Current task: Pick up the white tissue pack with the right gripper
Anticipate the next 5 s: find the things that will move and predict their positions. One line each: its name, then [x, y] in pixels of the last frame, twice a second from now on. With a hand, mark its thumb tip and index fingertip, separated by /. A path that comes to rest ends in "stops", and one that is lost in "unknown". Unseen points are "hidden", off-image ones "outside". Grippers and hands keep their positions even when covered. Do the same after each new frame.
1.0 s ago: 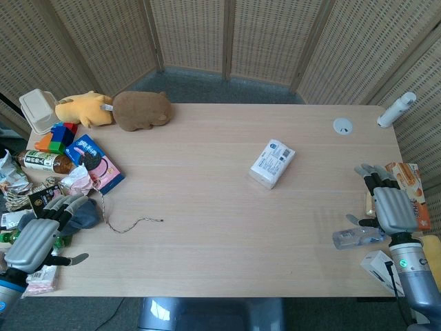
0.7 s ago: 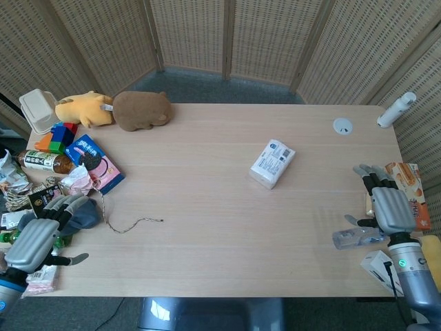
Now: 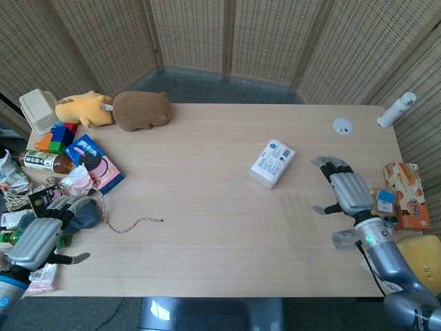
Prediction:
white tissue pack: [272, 164] [272, 164] [272, 164] [272, 165] [281, 165] [297, 178] [304, 183] [304, 183] [304, 183] [302, 182] [297, 182]
left robot hand: [90, 254]/[90, 198] [87, 254]/[87, 199] [85, 254]/[85, 197] [81, 253]/[80, 196] [85, 252]/[83, 196] [92, 252]/[93, 195] [92, 253]/[93, 197] stops
right robot hand: [312, 208]/[311, 160] [278, 194]/[267, 153] [267, 188]/[256, 151] [266, 189]/[253, 156] [277, 192]/[265, 159] [293, 206]/[281, 172] [297, 205]/[283, 171] [300, 201]/[282, 170] [310, 198]/[290, 169] [309, 197]/[289, 171] [301, 199]/[282, 172]

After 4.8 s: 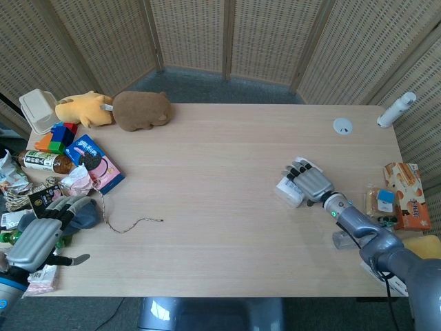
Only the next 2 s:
white tissue pack: [299, 181] [292, 182] [284, 154] [288, 138] [293, 128]
right robot hand: [302, 200]/[282, 173] [298, 198]/[284, 171] [289, 173]/[278, 139] [293, 160]/[284, 121] [298, 152]/[290, 110]

